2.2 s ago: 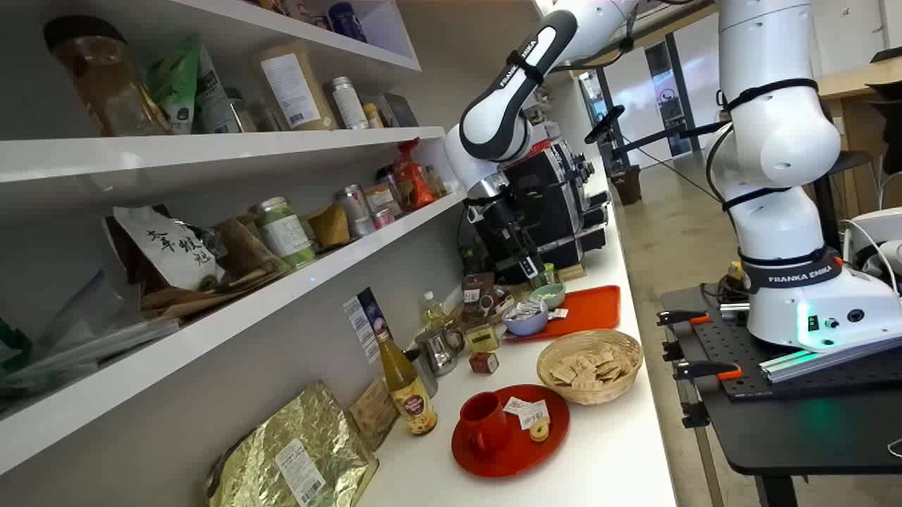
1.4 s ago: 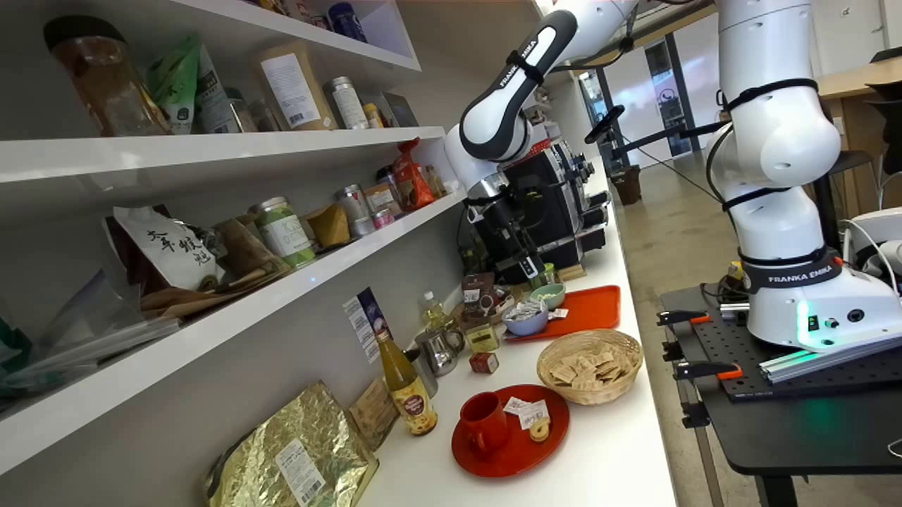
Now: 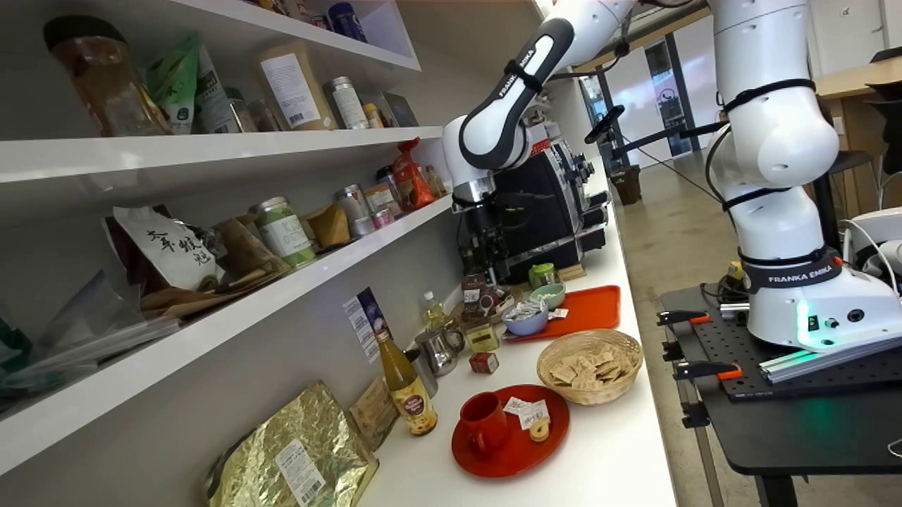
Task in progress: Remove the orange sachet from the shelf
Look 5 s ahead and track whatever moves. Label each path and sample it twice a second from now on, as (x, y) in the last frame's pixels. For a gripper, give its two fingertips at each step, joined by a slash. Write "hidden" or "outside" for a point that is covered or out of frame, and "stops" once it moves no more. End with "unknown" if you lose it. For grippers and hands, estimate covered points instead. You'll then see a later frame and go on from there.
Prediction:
gripper: (506, 277)/(494, 286) (461, 262)/(445, 275) (458, 234)/(437, 247) (465, 206)/(442, 217) (453, 198)/(429, 209) (432, 188)/(408, 197) (436, 169)/(412, 179) (432, 168)/(408, 178) (420, 172)/(398, 183) (415, 176)/(406, 182) (411, 180)/(410, 180)

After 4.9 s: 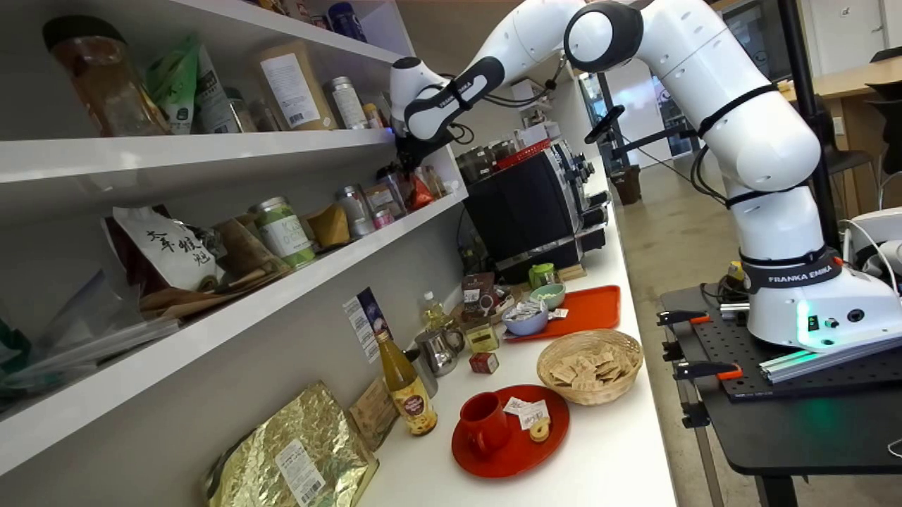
orange Tim Hortons coffee bag: (416, 180) (420, 180) (434, 176) (439, 178) (429, 224) (420, 308) (414, 403) (404, 481) (373, 494) (367, 496) (380, 497)
gripper: (411, 180)/(410, 180) (414, 179)/(414, 179) (428, 170)/(428, 170) (442, 171)/(442, 172) (429, 216)/(428, 217) (434, 325)/(433, 326) (445, 446)/(445, 447) outside outside outside outside

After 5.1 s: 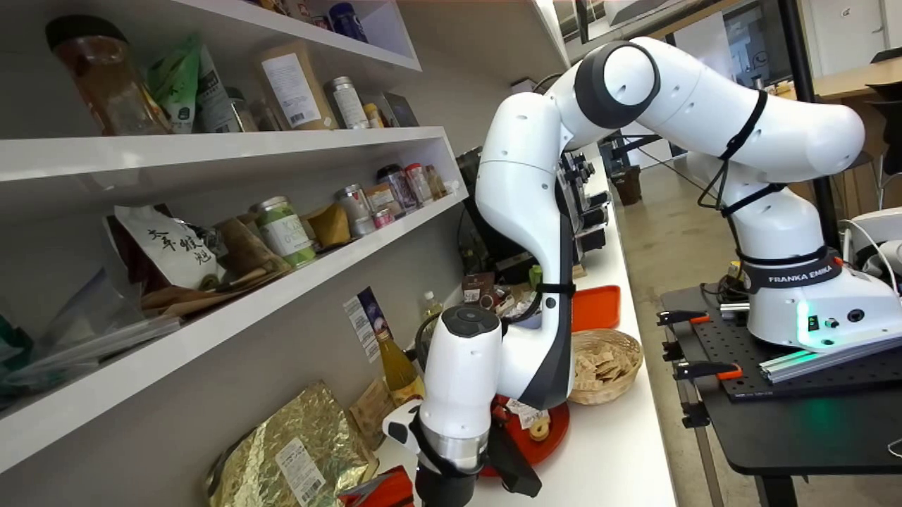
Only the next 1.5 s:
orange Tim Hortons coffee bag: (382, 497) (399, 493) (416, 489) (416, 489)
gripper: outside outside (483, 439)/(497, 479) (457, 340)/(460, 363)

